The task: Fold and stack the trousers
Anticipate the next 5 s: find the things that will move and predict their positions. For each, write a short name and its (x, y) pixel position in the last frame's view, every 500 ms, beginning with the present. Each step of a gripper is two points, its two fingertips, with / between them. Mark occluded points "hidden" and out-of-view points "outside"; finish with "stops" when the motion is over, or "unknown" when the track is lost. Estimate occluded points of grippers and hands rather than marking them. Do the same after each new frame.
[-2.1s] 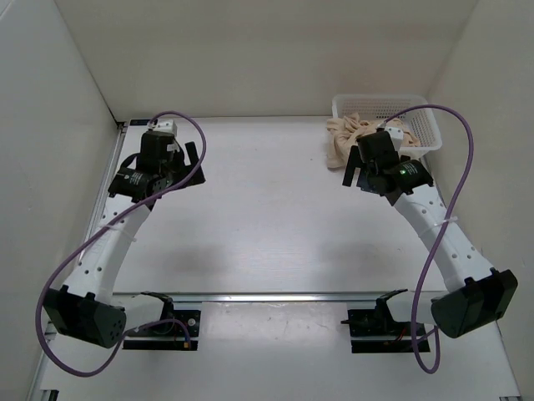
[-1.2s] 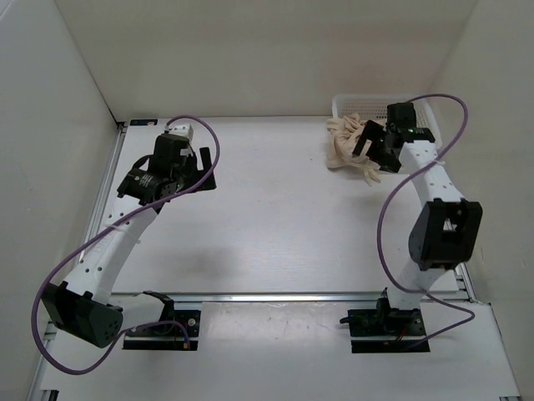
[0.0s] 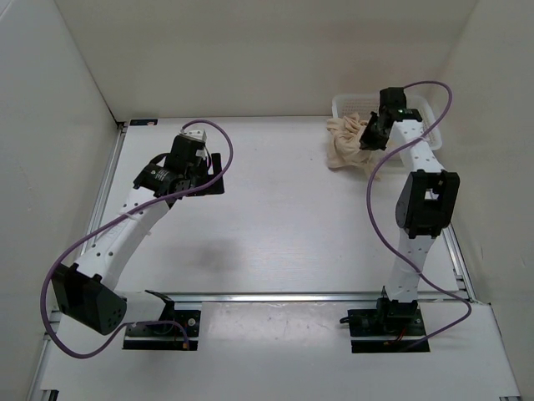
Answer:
beige trousers: (359, 146) (318, 167) (301, 193) (311, 210) (311, 210) (305, 184) (295, 140) (316, 223) (312, 238) (310, 239) (315, 212)
robot's left gripper: (192, 189)/(220, 186) (196, 167)/(225, 163) (185, 178)/(212, 170) (242, 210)/(267, 208) (278, 209)/(283, 208) (277, 189)/(277, 189) (200, 114)/(200, 114) (208, 162)/(232, 154) (220, 225)/(243, 217) (236, 268)/(262, 266) (254, 231)/(254, 231)
robot's right gripper: (362, 147)/(362, 147) (357, 51)/(357, 51) (331, 208)/(356, 212) (345, 226)/(345, 226) (332, 236)/(352, 255) (349, 206)/(349, 206) (382, 118)/(382, 118) (371, 150)/(383, 155) (366, 211)/(377, 217) (354, 230)/(375, 245) (364, 224)/(364, 224)

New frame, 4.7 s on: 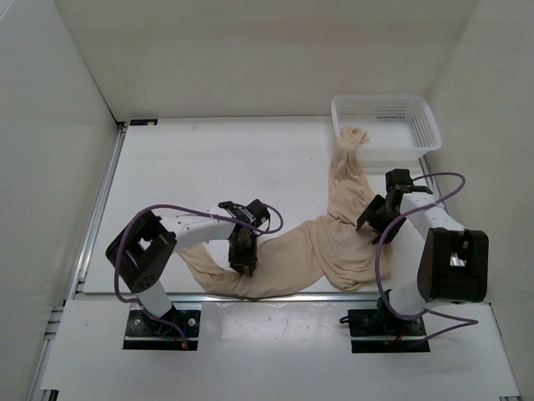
beige trousers: (310, 239) (317, 196) (305, 146) (297, 163) (289, 184) (281, 208) (282, 209) (282, 209) (281, 204) (279, 201) (273, 162)
robot's left gripper: (244, 274)/(252, 274) (234, 157)/(234, 157) (165, 123)/(165, 123) (153, 137)/(153, 137) (148, 141)/(148, 141) (181, 181)/(195, 174) (173, 216)/(194, 201) (183, 210)/(183, 210) (162, 201)/(181, 186) (178, 204)/(178, 204) (122, 119)/(122, 119)
robot's right gripper: (359, 229)/(373, 241) (374, 146)/(374, 146) (408, 124)/(408, 124) (414, 144)/(414, 144) (414, 166)/(414, 166) (381, 193)/(384, 195) (367, 210)/(387, 227) (361, 185)/(372, 193) (378, 171)/(378, 171) (379, 185)/(379, 185) (398, 123)/(398, 123)

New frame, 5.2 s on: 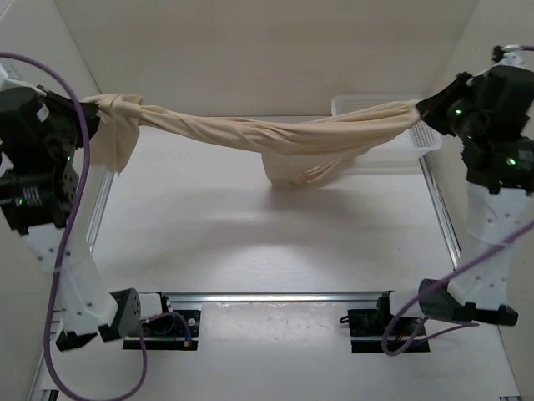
beige trousers: (269, 139) (312, 188) (297, 191) (310, 196) (310, 196) (310, 193) (311, 165) (288, 169) (304, 232) stops
robot's left gripper: (92, 105)/(92, 105) (39, 132)/(39, 132) (139, 103)/(139, 103) (198, 161)/(210, 156) (252, 237)/(277, 234) (286, 237)/(286, 237) (216, 139)/(216, 139) (238, 87)/(245, 84) (220, 203)/(220, 203) (221, 259)/(238, 255) (233, 248)/(233, 248)
robot's right gripper: (421, 103)/(421, 103) (476, 118)/(476, 118) (428, 155)/(428, 155) (390, 187)/(401, 193) (364, 229)/(382, 245) (369, 219)/(369, 219) (388, 136)/(388, 136) (397, 131)/(397, 131) (380, 205)/(380, 205) (363, 221)/(381, 234) (360, 185)/(372, 192)

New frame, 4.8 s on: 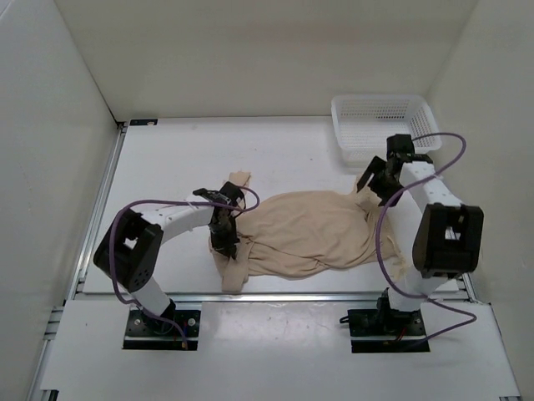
beige trousers: (305, 233) (303, 229) (274, 204) (269, 198) (300, 228) (299, 231) (299, 231) (298, 231) (297, 231) (296, 231) (296, 223)
robot's left gripper: (233, 257)/(233, 257) (228, 214)/(228, 214) (165, 145)/(165, 145) (64, 158)/(64, 158) (174, 156)/(200, 144) (172, 181)/(184, 173) (190, 210)/(211, 198) (184, 186)/(184, 186) (162, 143)/(162, 143) (161, 152)/(161, 152) (144, 136)/(144, 136)
robot's right gripper: (360, 192)/(379, 204) (363, 195)/(363, 195) (405, 128)/(405, 128) (454, 140)/(454, 140) (378, 164)/(402, 178) (391, 193)/(391, 193) (379, 191)/(400, 209) (379, 192)/(395, 207) (372, 196)/(384, 209) (367, 201)/(379, 214) (387, 187)/(387, 187)

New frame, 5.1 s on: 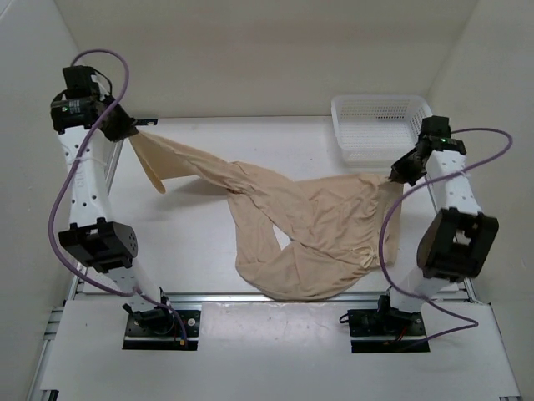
beige trousers: (295, 221) (280, 213) (296, 234) (296, 235) (296, 235) (293, 236) stops
robot's left gripper: (137, 130)/(137, 130) (106, 129)/(106, 129) (125, 187)/(134, 176) (153, 224)/(163, 214) (177, 225)/(181, 223) (178, 207)/(178, 207) (172, 260)/(192, 244) (171, 205)/(174, 203) (174, 236)/(179, 233) (174, 236)/(181, 232) (164, 228)/(164, 228)
robot's right gripper: (392, 179)/(392, 179) (419, 173)/(419, 173) (415, 187)/(415, 187) (409, 186)/(409, 186) (406, 186)/(406, 186) (406, 186)/(406, 186) (411, 186)/(411, 186) (406, 186)/(406, 186) (400, 190)/(400, 190) stops

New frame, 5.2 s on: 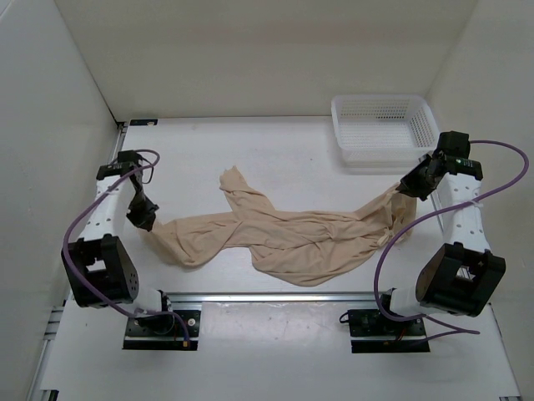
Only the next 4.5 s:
beige trousers: (290, 236) (287, 236) (284, 236) (284, 236) (284, 232) (284, 201) (294, 213) (302, 218) (305, 214) (305, 214)
robot's left gripper: (149, 229)/(149, 229) (114, 239)/(129, 209) (149, 221)/(165, 205) (162, 236)/(176, 223) (161, 209)/(161, 209) (109, 131)/(109, 131) (65, 148)/(65, 148) (133, 108)/(133, 108) (186, 171)/(191, 169) (233, 210)/(245, 207)
robot's right gripper: (399, 189)/(399, 189) (399, 187)/(399, 187) (401, 186)/(401, 186) (402, 187)/(402, 187) (405, 185)/(405, 185) (431, 157)/(431, 157) (475, 172)/(475, 172) (445, 173)/(445, 173) (410, 184)/(425, 198) (392, 208)/(407, 222)

